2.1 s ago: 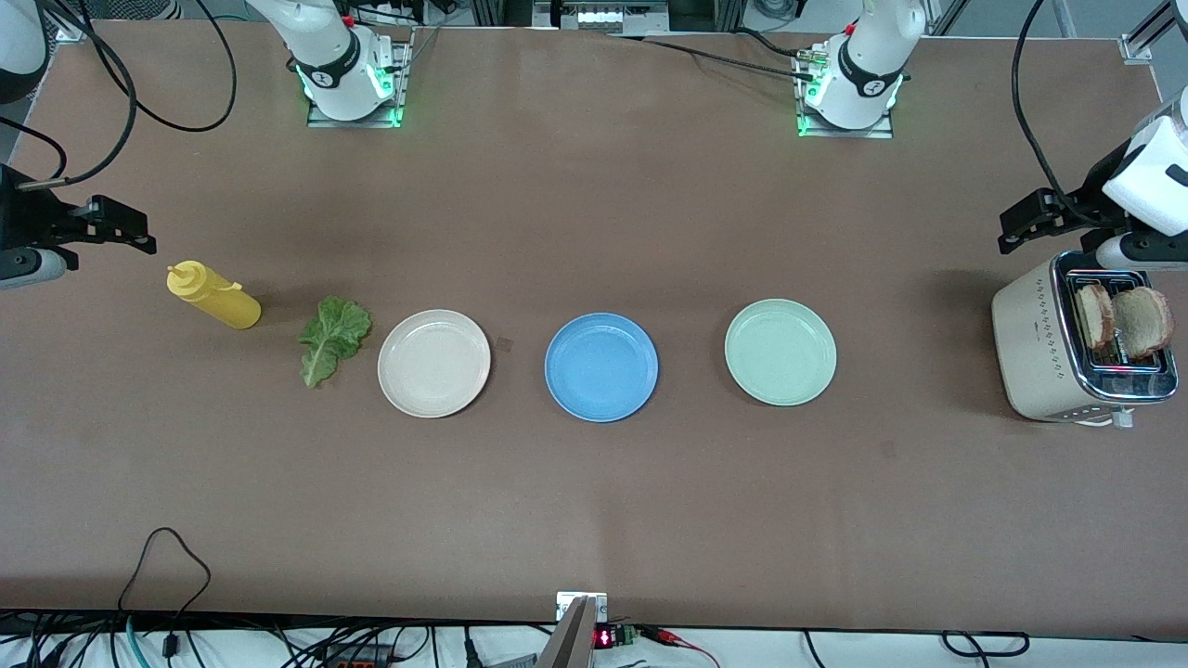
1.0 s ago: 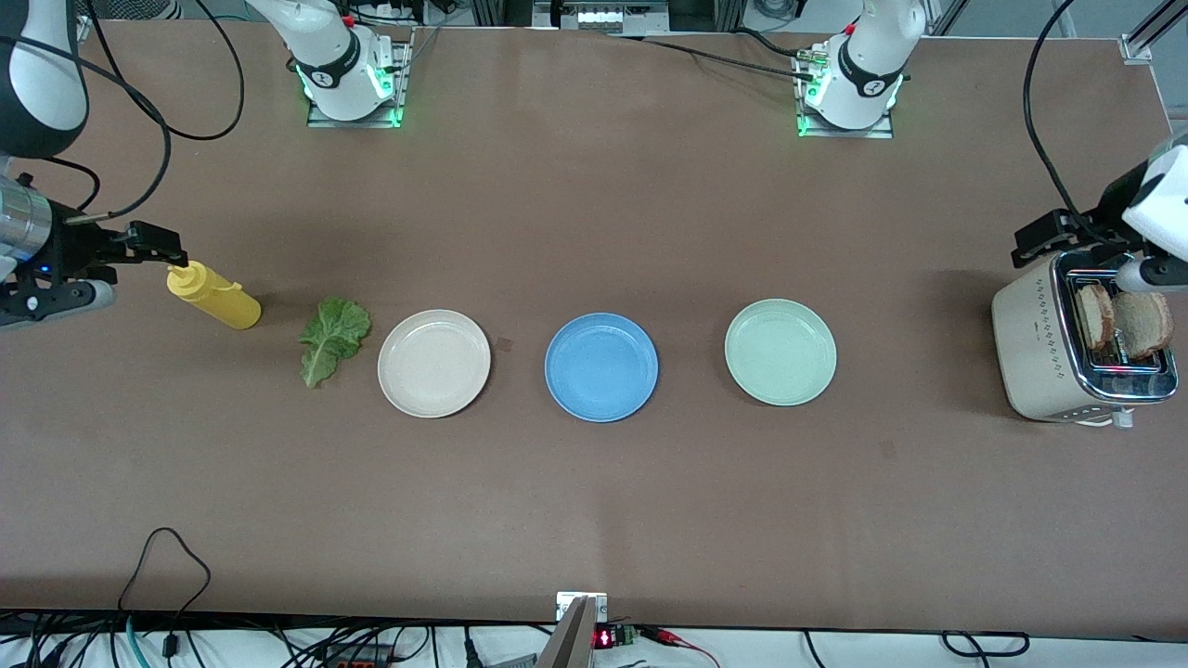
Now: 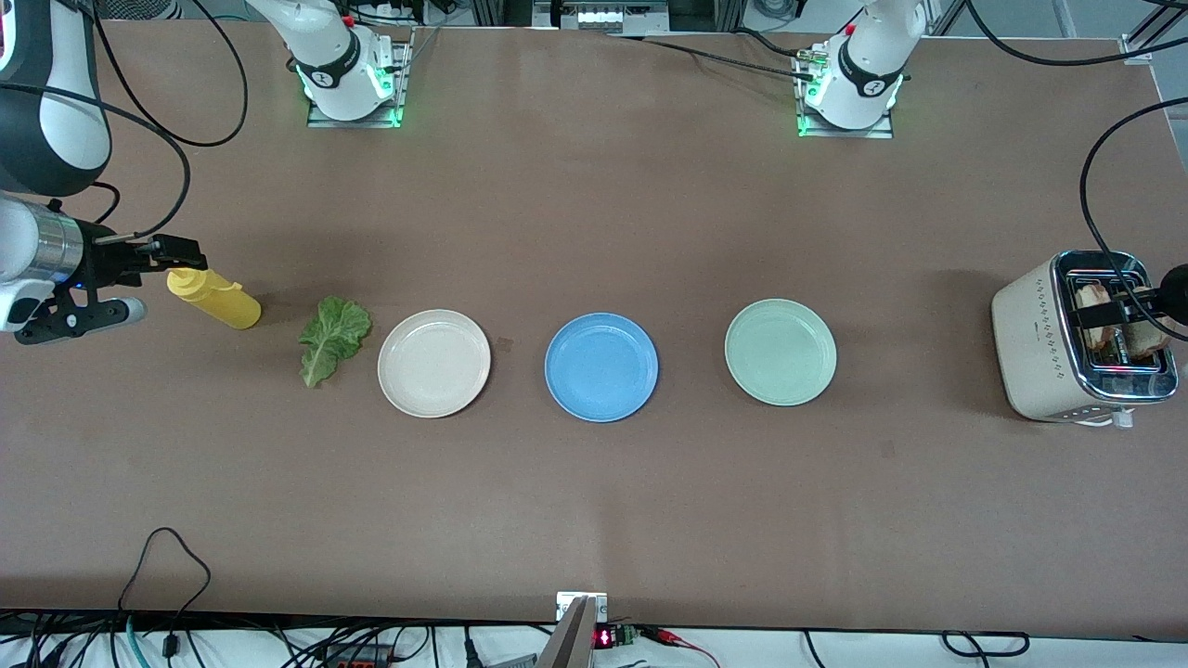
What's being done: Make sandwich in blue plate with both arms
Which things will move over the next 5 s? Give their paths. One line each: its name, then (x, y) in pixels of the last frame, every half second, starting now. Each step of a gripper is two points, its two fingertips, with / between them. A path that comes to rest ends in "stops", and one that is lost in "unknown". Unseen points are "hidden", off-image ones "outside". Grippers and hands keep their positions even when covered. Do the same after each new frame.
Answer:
bread slice: (1095, 317) (1095, 317) (1095, 317) (1095, 317) (1095, 317) (1095, 317) (1095, 317) (1105, 314) (1099, 314) (1018, 320) (897, 328)
robot's left gripper: (1073, 319)/(1134, 306) (1075, 320)/(1136, 315) (1063, 321)/(1120, 317) (1071, 317)/(1110, 313) (1077, 313)/(1108, 311) (1077, 311)/(1100, 310) (1088, 309)/(1093, 309) (1111, 304)/(1116, 304) (1131, 295)/(1137, 295) (1042, 293)/(1047, 294) (916, 296)/(921, 297)
robot's right gripper: (140, 279)/(201, 264) (140, 279)/(201, 263) (140, 278)/(201, 263) (140, 278)/(201, 263) (140, 278)/(201, 263) (140, 278)/(200, 263) (148, 285)/(207, 271) (188, 313)/(244, 307) (249, 320)/(302, 321) (277, 328)/(327, 330) (293, 340)/(340, 345)

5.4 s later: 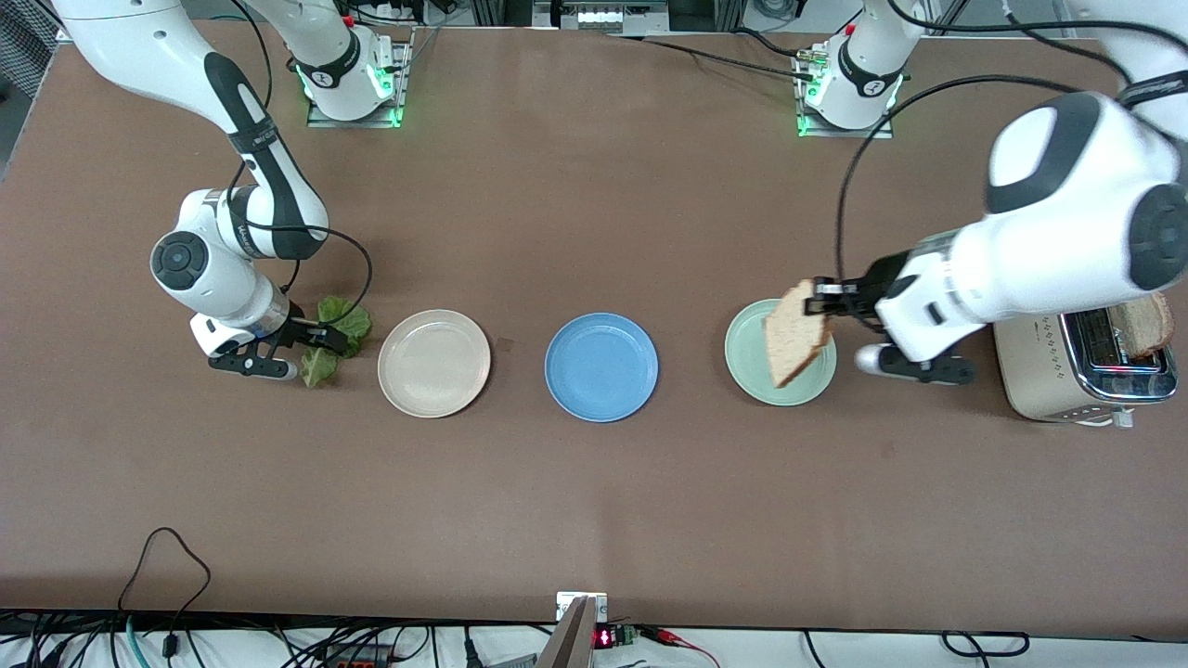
green lettuce leaf: (332, 338) (332, 338) (334, 336) (337, 337) (339, 335) (335, 329) (319, 308) (353, 298) (431, 310) (512, 324) (571, 341)
bread slice: (794, 334) (688, 368) (626, 361) (607, 356) (594, 350) (585, 352) (580, 353) (588, 363) (594, 366) (601, 369) (605, 371)
robot's left gripper: (805, 308)/(810, 309) (691, 345)/(696, 346) (619, 339)/(623, 340) (614, 340)/(618, 340) (595, 331)/(599, 332) (591, 335)/(594, 336) (585, 337)/(588, 337) (584, 346)/(605, 347) (621, 372)/(659, 376) (686, 374)/(728, 383) (827, 380)/(882, 390)
robot's right gripper: (290, 344)/(336, 351) (291, 351)/(337, 358) (301, 358)/(333, 363) (313, 364)/(318, 365) (315, 363)/(317, 364) (313, 354)/(316, 354) (296, 336)/(300, 337) (323, 323)/(326, 323) (397, 318)/(400, 320) (475, 323)/(477, 326) (547, 350)/(549, 353)

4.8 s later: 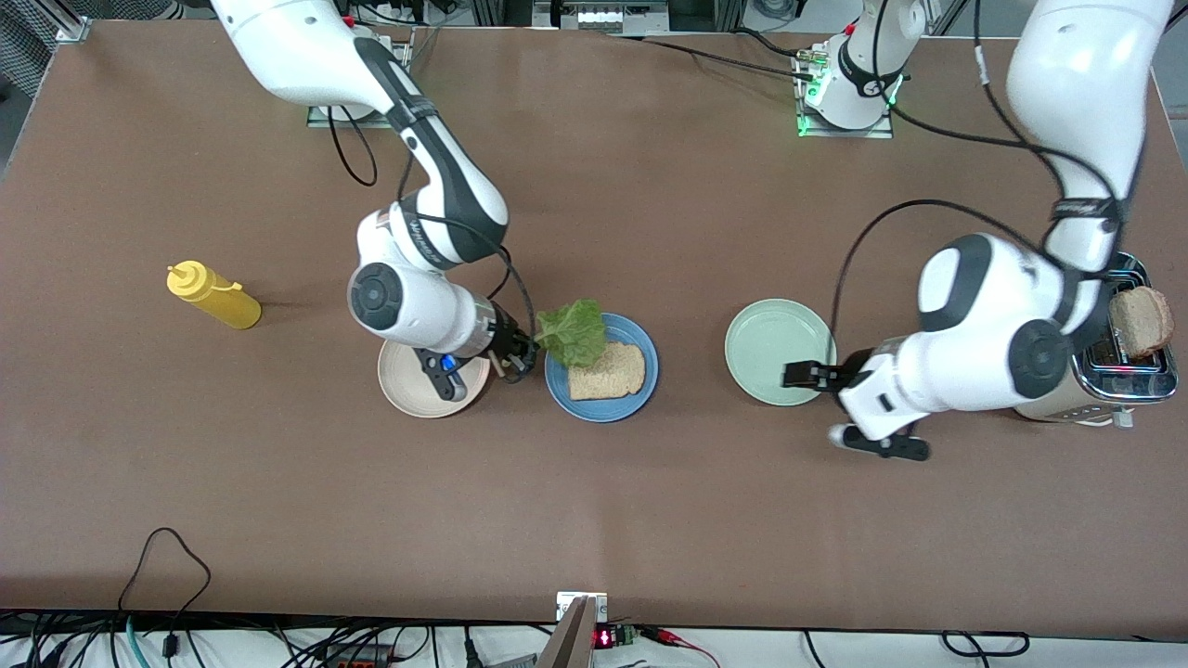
green lettuce leaf: (568, 334) (579, 356) (585, 369) stops
robot's left gripper: (786, 381)/(838, 391) (874, 380)/(931, 386) (870, 369)/(931, 379) (874, 358)/(935, 367) (879, 353)/(939, 362) (879, 347)/(939, 356) (921, 362)/(985, 367) (956, 362)/(1028, 363) (1011, 321)/(1084, 319) (1006, 311)/(1079, 310) (999, 293)/(1070, 292)
robot's right gripper: (531, 346)/(533, 349) (557, 357)/(560, 363) (553, 344)/(569, 377) (529, 341)/(554, 383) (420, 319)/(463, 352) (333, 291)/(383, 310) (208, 229)/(259, 232) (135, 226)/(185, 212) (96, 257)/(142, 226) (95, 287)/(132, 246) (124, 303)/(150, 257)

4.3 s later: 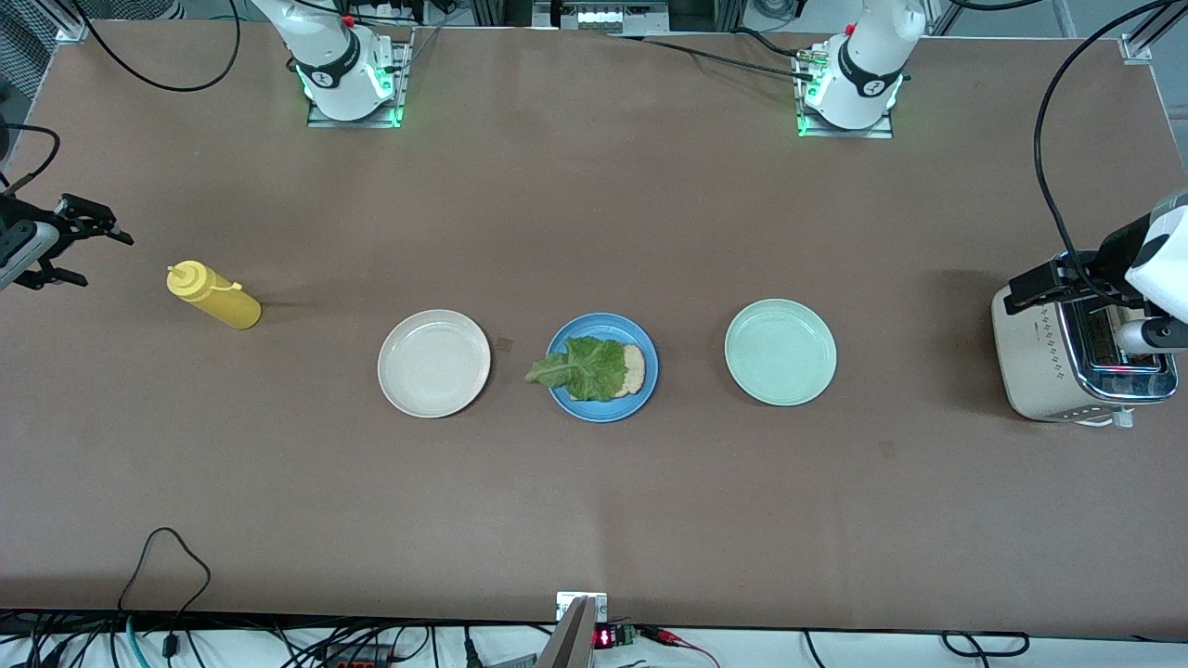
yellow mustard bottle: (215, 295) (215, 295) (215, 295) (215, 295) (215, 295) (216, 296) (217, 297) (247, 312) (278, 327) (310, 343) (402, 341)
robot's left gripper: (1008, 308)/(1081, 306) (1002, 305)/(1074, 304) (997, 282)/(1068, 281) (992, 282)/(1062, 281) (991, 273)/(1062, 272) (996, 265)/(1068, 264) (977, 263)/(1050, 264) (973, 270)/(1045, 271) stops
robot's right gripper: (87, 280)/(129, 242) (111, 298)/(140, 252) (150, 312)/(172, 267) (188, 323)/(208, 279) (205, 329)/(222, 285) (223, 329)/(238, 285) (239, 331)/(251, 289) (259, 339)/(266, 309) (272, 370)/(278, 337) (320, 380)/(325, 345) (381, 376)/(389, 341)

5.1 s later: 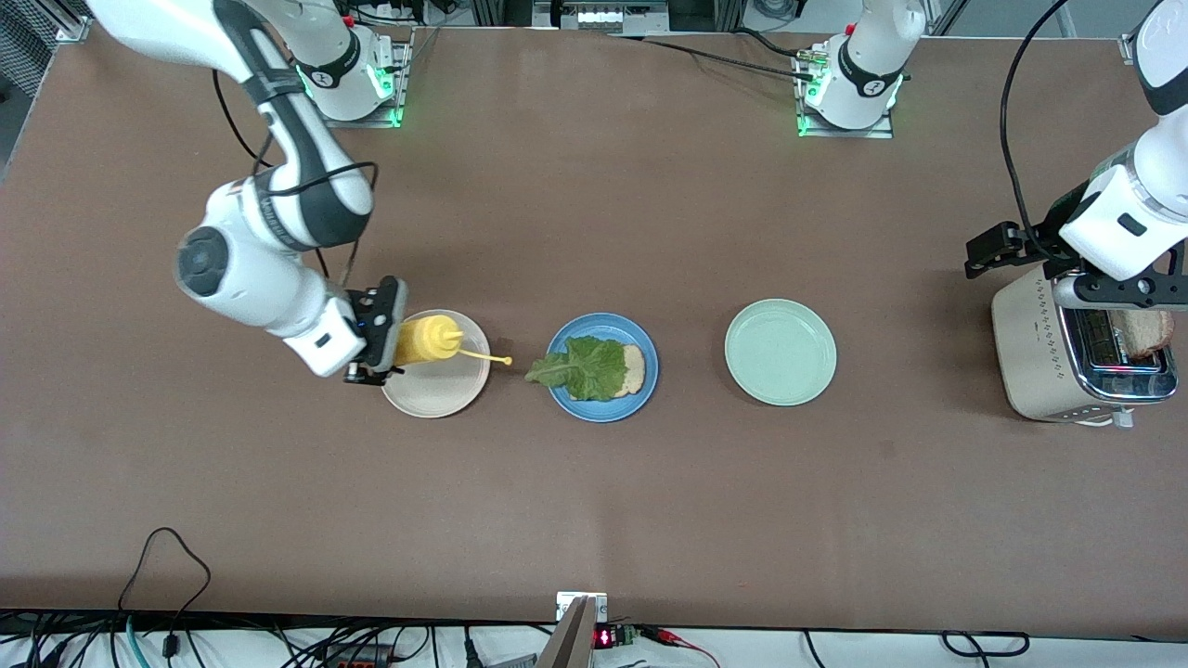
yellow mustard bottle: (425, 340) (506, 323) (495, 335) (483, 347) (438, 347) (339, 326) (240, 306) (207, 298) (212, 296) stops
robot's left gripper: (969, 272)/(1041, 273) (972, 272)/(1044, 273) (977, 276)/(1050, 276) (976, 283)/(1048, 284) (969, 284)/(1041, 285) (970, 287)/(1041, 287) (983, 265)/(1057, 265) (983, 265)/(1056, 265) (996, 279)/(1067, 276) (1038, 297)/(1103, 290) (1093, 310)/(1159, 306)
robot's right gripper: (396, 372)/(404, 337) (456, 354)/(463, 322) (475, 364)/(480, 334) (466, 376)/(473, 346) (387, 372)/(396, 337) (281, 356)/(286, 318) (231, 338)/(232, 303) (237, 331)/(239, 299) (242, 325)/(245, 295) (247, 324)/(251, 295) (242, 330)/(249, 286)

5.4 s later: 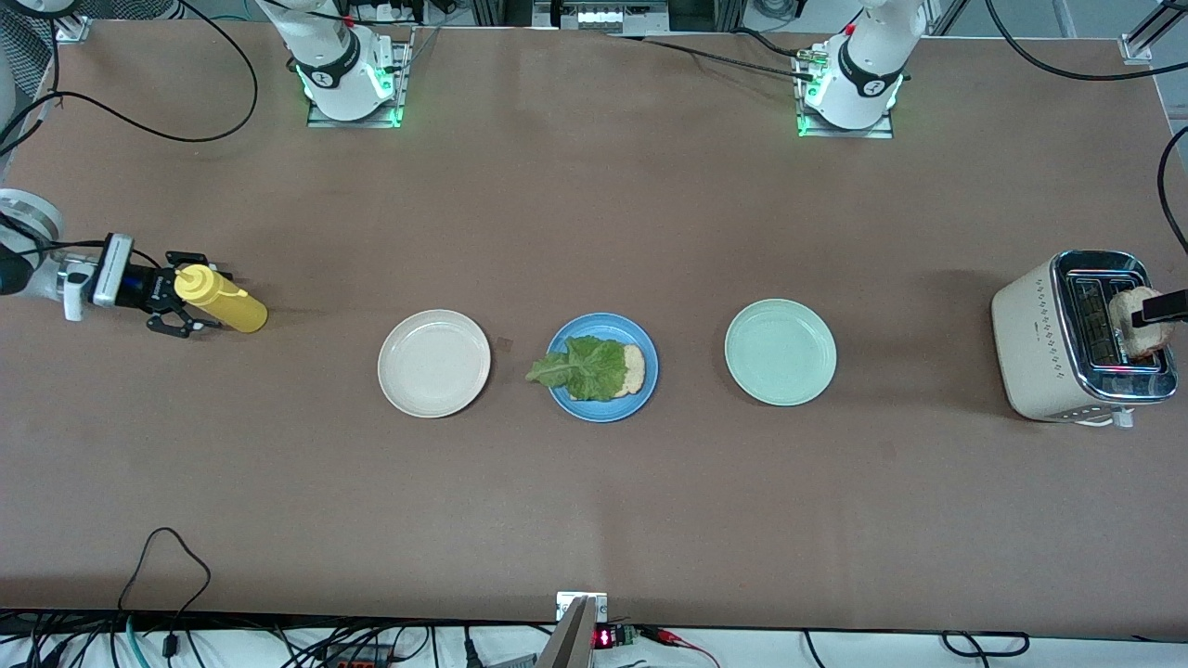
bread slice: (1142, 321) (1142, 321) (1142, 321) (1140, 319) (1136, 316) (1157, 314) (1050, 284) (842, 290) (737, 313) (644, 338) (579, 354)
robot's left gripper: (1137, 322)/outside (1145, 322)/outside (1129, 323)/(1175, 335) (1127, 319)/(1149, 324) (1136, 316)/(1142, 317) (1182, 306)/outside (1070, 273)/(1077, 275) (860, 279)/(866, 280) (644, 287)/(650, 288) (581, 334)/(585, 334) (596, 354)/(601, 354)
robot's right gripper: (222, 322)/(232, 278) (180, 310)/(193, 266) (132, 319)/(145, 270) (83, 312)/(96, 252) (117, 290)/(134, 221) (150, 267)/(198, 208) (172, 268)/(239, 243) (113, 277)/(180, 273) (97, 272)/(167, 270) (90, 267)/(162, 266) (89, 263)/(161, 261)

